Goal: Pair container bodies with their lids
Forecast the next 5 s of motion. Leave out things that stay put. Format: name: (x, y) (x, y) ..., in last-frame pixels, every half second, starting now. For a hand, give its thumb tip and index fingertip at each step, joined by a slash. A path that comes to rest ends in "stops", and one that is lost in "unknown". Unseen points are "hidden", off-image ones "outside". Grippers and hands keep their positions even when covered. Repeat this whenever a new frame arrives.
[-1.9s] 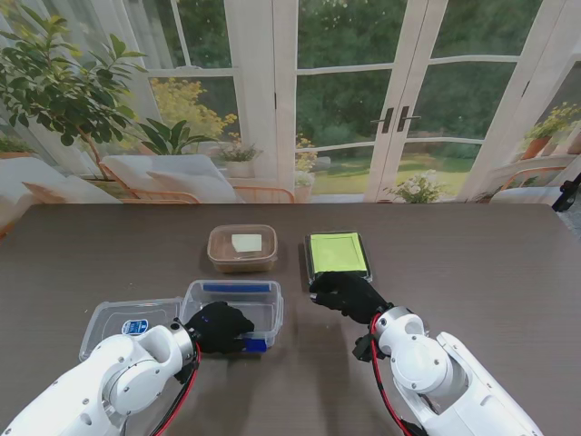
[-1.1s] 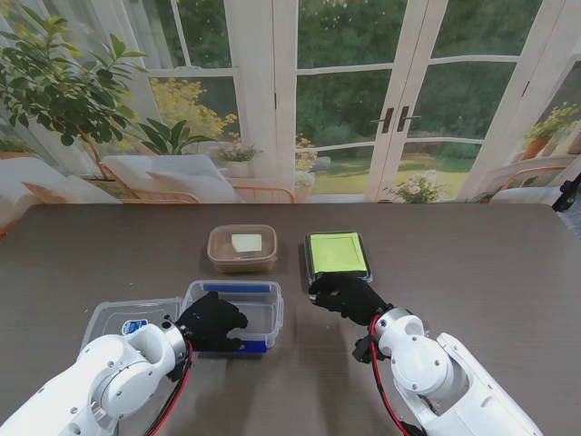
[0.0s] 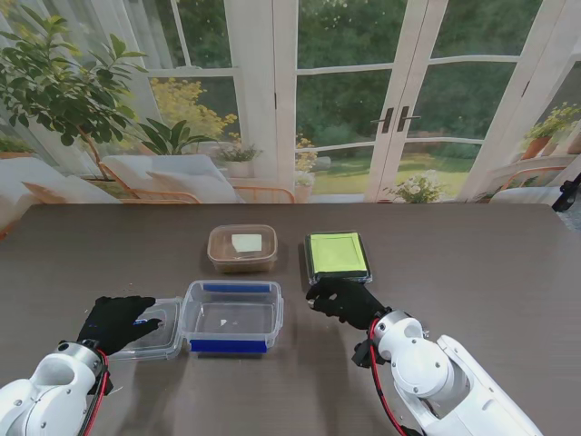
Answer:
clear plastic lid with blue label: (134, 329) (133, 330) (136, 327) (140, 342) (139, 360) (134, 376) (133, 385) (133, 392) (135, 402) (145, 412) (149, 412)
left hand: (161, 322)/(153, 301) (151, 323)/(147, 304) (156, 328)/(153, 308) (158, 346)/(157, 322) (155, 367)/(155, 339) (152, 385)/(152, 355) (162, 398)/(158, 367) (179, 404)/(173, 377) (182, 406)/(177, 383) (168, 401)/(164, 383) (178, 397)/(173, 381)
right hand: (310, 304)/(307, 296) (310, 305)/(307, 298) (310, 306)/(307, 299) (310, 307)/(307, 300) (309, 308)/(307, 301) (309, 309)/(306, 302) (308, 309)/(305, 302) (308, 309)/(304, 302) (308, 310)/(304, 303) (306, 312)/(303, 306) (305, 314)/(302, 308)

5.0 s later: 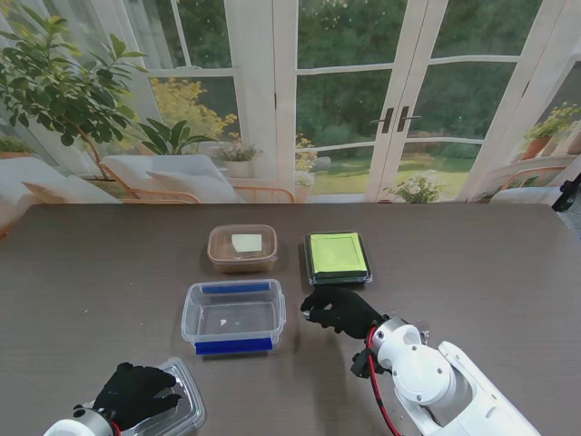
clear plastic lid with blue label: (150, 411) (153, 415) (160, 416) (166, 418) (167, 418) (167, 418) (169, 421) (173, 423) stops
left hand: (180, 397)/(174, 381) (200, 399)/(189, 381) (201, 394)/(193, 377) (201, 387)/(196, 373) (174, 375)/(166, 362) (174, 368)/(166, 359) (188, 370)/(179, 361) (200, 369)/(193, 359) (202, 366)/(195, 356) (194, 365)/(187, 355) (181, 367)/(173, 355)
right hand: (305, 314)/(301, 308) (305, 315)/(301, 309) (302, 320)/(298, 313) (298, 325)/(294, 318) (288, 344)/(283, 335) (289, 347)/(283, 339) (291, 344)/(286, 339) (289, 351)/(283, 345) (281, 367)/(275, 360) (270, 386)/(262, 377) (249, 409)/(239, 397)

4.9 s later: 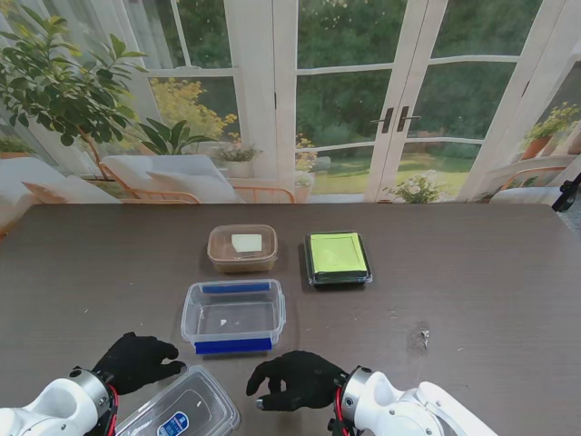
clear plastic lid with blue label: (174, 422) (174, 422) (174, 422) (174, 422) (181, 419) (192, 412) (201, 408) (208, 405) (214, 402) (215, 402) (217, 399)
left hand: (184, 366)/(176, 354) (172, 368)/(163, 356) (172, 371)/(162, 360) (171, 375)/(161, 364) (167, 377)/(157, 366) (161, 378)/(152, 367) (159, 386)/(149, 374) (161, 404)/(149, 391) (163, 421)/(150, 408) (167, 419)/(154, 406) (172, 408)/(158, 397)
right hand: (258, 403)/(249, 392) (227, 425)/(213, 410) (224, 420)/(213, 405) (222, 414)/(212, 400) (229, 409)/(219, 395) (244, 403)/(232, 390) (255, 399)/(241, 386) (262, 398)/(247, 385) (268, 396)/(253, 383) stops

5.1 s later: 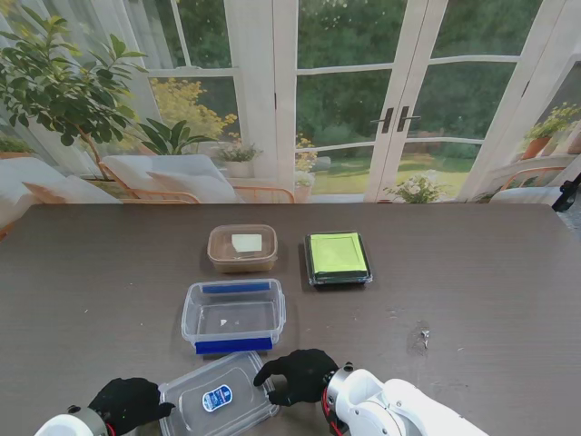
clear plastic lid with blue label: (218, 398) (221, 395) (222, 394) (224, 393) (225, 394) (225, 394) (225, 394) (225, 394) (225, 394) (228, 393) (233, 395)
left hand: (173, 406)/(159, 395) (177, 397)/(163, 386) (182, 385)/(168, 375) (187, 372)/(173, 363) (182, 372)/(169, 364) (175, 380)/(162, 371) (174, 395)/(160, 385) (181, 402)/(167, 389) (185, 405)/(170, 390) (191, 398)/(176, 383) (195, 396)/(181, 382)
right hand: (270, 396)/(256, 383) (271, 399)/(257, 385) (271, 404)/(259, 389) (272, 409)/(261, 392) (272, 396)/(263, 381) (274, 381)/(268, 368) (281, 370)/(281, 360) (284, 378)/(285, 369) (281, 381)/(282, 372) (280, 384)/(282, 373) (285, 390)/(288, 378)

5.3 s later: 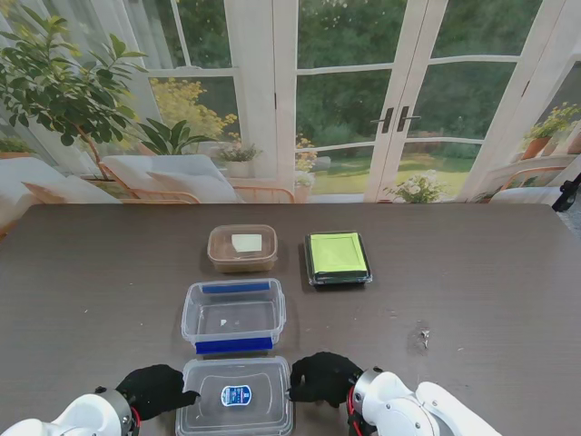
clear plastic lid with blue label: (236, 396) (235, 393) (234, 389) (234, 379) (226, 364) (223, 357) (225, 356) (226, 356) (227, 357) (228, 357) (229, 352)
left hand: (198, 395)/(183, 381) (199, 392)/(183, 378) (197, 390)/(182, 376) (197, 378)/(181, 366) (206, 361)/(190, 352) (207, 354)/(192, 345) (193, 354)/(179, 346) (180, 364)/(166, 356) (182, 367)/(169, 360) (188, 366)/(173, 357) (190, 360)/(175, 351)
right hand: (288, 393)/(292, 381) (290, 391)/(293, 380) (289, 385)/(293, 374) (287, 377)/(292, 367) (279, 361)/(282, 351) (278, 351)/(278, 342) (280, 348)/(280, 340) (281, 348)/(281, 340) (281, 349)/(281, 341) (281, 350)/(282, 342) (280, 346)/(285, 337)

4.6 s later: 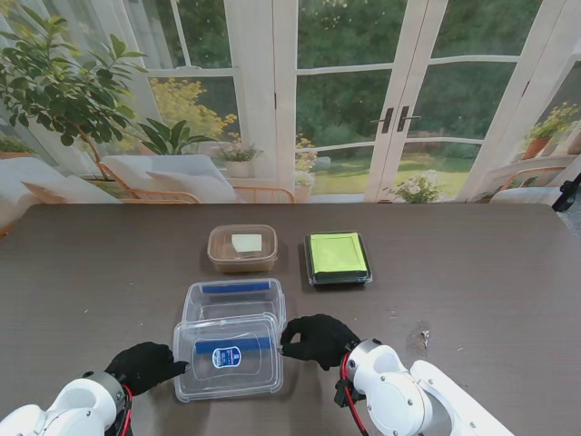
clear plastic lid with blue label: (228, 357) (230, 351) (231, 339) (232, 327) (233, 316) (236, 317) (236, 317) (237, 317) (236, 327) stops
left hand: (189, 366)/(173, 357) (191, 358)/(175, 350) (192, 345)/(177, 336) (194, 331)/(178, 323) (196, 318)/(180, 309) (199, 310)/(184, 301) (198, 308)/(184, 300) (197, 312)/(183, 303) stops
right hand: (281, 350)/(282, 342) (280, 345)/(286, 336) (277, 332)/(285, 323) (275, 319)/(283, 311) (273, 307)/(281, 299) (267, 304)/(270, 296) (270, 294)/(276, 286) (286, 301)/(293, 295) (281, 306)/(289, 298) (276, 302)/(286, 293) (274, 299)/(284, 291)

